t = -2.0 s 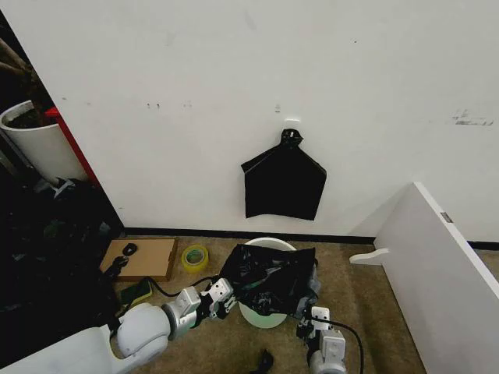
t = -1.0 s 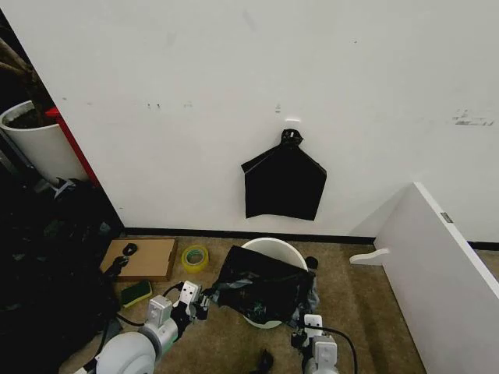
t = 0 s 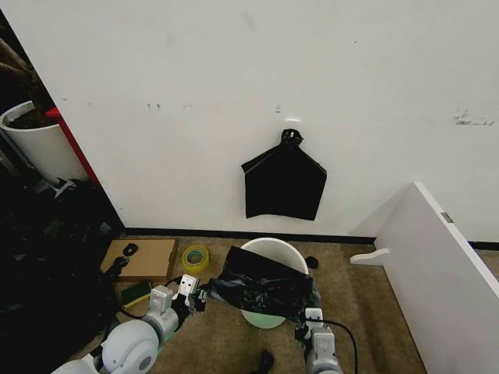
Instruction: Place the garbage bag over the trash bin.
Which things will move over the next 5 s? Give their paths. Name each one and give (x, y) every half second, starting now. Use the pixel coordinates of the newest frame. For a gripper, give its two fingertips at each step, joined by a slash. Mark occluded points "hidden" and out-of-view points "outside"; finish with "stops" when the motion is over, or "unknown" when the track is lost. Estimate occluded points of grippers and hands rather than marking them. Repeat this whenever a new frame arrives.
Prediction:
robot's left gripper: (211, 282)/(211, 282) (209, 290)/(209, 290) (206, 285)/(206, 285) (208, 282)/(208, 282) (199, 281)/(214, 285) (192, 279)/(219, 287) (203, 273)/(230, 287) (219, 284)/(242, 308) (226, 269)/(251, 294) (243, 275)/(265, 300) (232, 280)/(253, 303)
robot's right gripper: (303, 313)/(303, 313) (308, 317)/(308, 317) (306, 311)/(306, 311) (309, 314)/(305, 314) (323, 326)/(302, 330) (332, 317)/(300, 320) (337, 318)/(305, 322) (339, 320)/(306, 323) (341, 321)/(308, 323) (334, 317)/(302, 320) (333, 317)/(300, 320)

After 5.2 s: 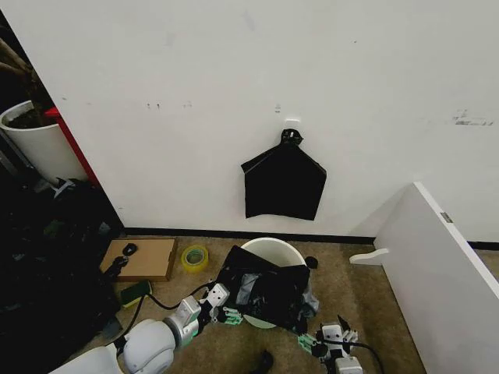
robot's left gripper: (229, 279)/(250, 301) (223, 277)/(244, 297) (219, 276)/(240, 295) (217, 274)/(239, 293) (212, 266)/(236, 285) (218, 293)/(247, 308) (208, 306)/(240, 315) (195, 305)/(228, 311) (185, 305)/(217, 311) (180, 297)/(212, 305) (181, 296)/(213, 303)
robot's right gripper: (335, 316)/(302, 319) (333, 314)/(301, 313) (335, 308)/(305, 303) (348, 292)/(320, 283) (342, 288)/(313, 281) (355, 257)/(325, 256) (325, 239)/(302, 246) (302, 231)/(284, 243) (296, 237)/(280, 250) (291, 243)/(280, 252) (283, 249)/(281, 250)

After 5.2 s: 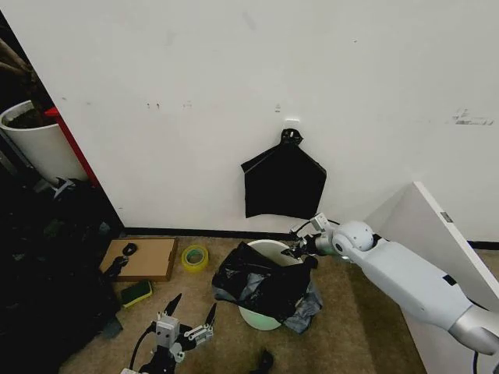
black garbage bag: (267, 286) (269, 276) (272, 265) (269, 260) (267, 273) stops
pale green trash bin: (269, 284) (275, 275) (281, 266) (280, 263) (279, 277) (277, 280) stops
robot's left gripper: (182, 294)/(214, 302) (186, 289)/(218, 296) (198, 288)/(229, 297) (191, 284)/(222, 292) (191, 284)/(223, 291) (193, 285)/(225, 293) (193, 282)/(226, 291) (201, 276)/(232, 289) (196, 251)/(224, 261) (212, 258)/(237, 273) (218, 262)/(242, 275)
robot's right gripper: (283, 250)/(283, 251) (295, 242)/(294, 242) (318, 251)/(317, 251) (313, 257)/(312, 257) (312, 270)/(311, 270) (309, 278)/(308, 277) (315, 281)/(300, 273) (335, 270)/(308, 260) (332, 264)/(303, 257) stops

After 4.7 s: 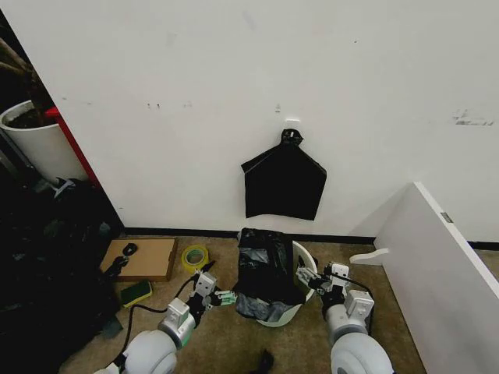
black garbage bag: (267, 275) (267, 275) (265, 272) (265, 270) (265, 270) (265, 269) (264, 267) (263, 265) (261, 265) (258, 268) (254, 270)
robot's left gripper: (216, 262)/(241, 277) (220, 259)/(242, 271) (224, 262)/(236, 269) (226, 262)/(232, 266) (227, 263)/(227, 263) (227, 261)/(236, 266) (222, 259)/(242, 270) (229, 258)/(242, 265) (235, 260)/(235, 260) (232, 259)/(232, 259) (225, 263)/(226, 263)

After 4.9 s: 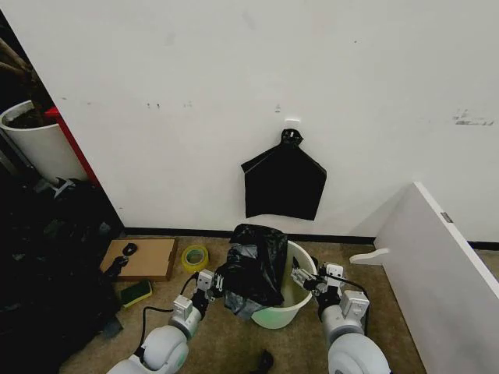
black garbage bag: (254, 270) (256, 271) (260, 270) (260, 270) (260, 270) (260, 270) (260, 270) (260, 270) (261, 270) (260, 270) (256, 257)
pale green trash bin: (278, 283) (278, 283) (278, 283) (278, 283) (278, 283) (278, 283) (278, 283) (278, 283) (278, 283) (279, 283) (275, 267)
robot's left gripper: (228, 263)/(228, 263) (226, 264)/(229, 265) (208, 257)/(225, 266) (237, 246)/(261, 264) (239, 257)/(263, 275) (234, 253)/(258, 266) (233, 254)/(256, 265) (238, 251)/(261, 264) (243, 254)/(265, 264) (248, 260)/(258, 265) (251, 262)/(252, 262)

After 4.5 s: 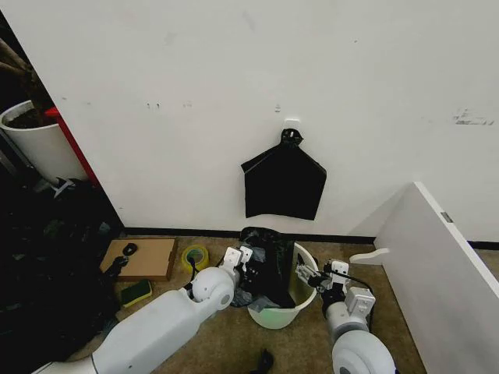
black garbage bag: (260, 270) (256, 257) (252, 243) (249, 234) (257, 239) (264, 245) (262, 248) (258, 249) (259, 247) (258, 251) (260, 257)
pale green trash bin: (279, 283) (275, 267) (271, 251) (270, 239) (276, 246) (283, 252) (280, 253) (269, 251) (262, 252) (261, 252) (263, 259)
robot's left gripper: (248, 260)/(258, 265) (251, 262)/(252, 262) (239, 236)/(239, 236) (237, 220)/(237, 220) (243, 222)/(244, 222) (251, 227)/(252, 227) (248, 228)/(249, 228) (237, 225)/(237, 225) (229, 227)/(230, 227) (227, 229)/(227, 229) (229, 231)/(229, 232)
robot's right gripper: (330, 261)/(301, 254) (330, 260)/(300, 254) (330, 249)/(299, 245) (307, 236)/(272, 246) (283, 242)/(253, 254) (279, 244)/(268, 247) (276, 244)/(276, 244) (303, 230)/(303, 230) (314, 232)/(314, 232) (307, 232)/(290, 237) (284, 243)/(257, 269)

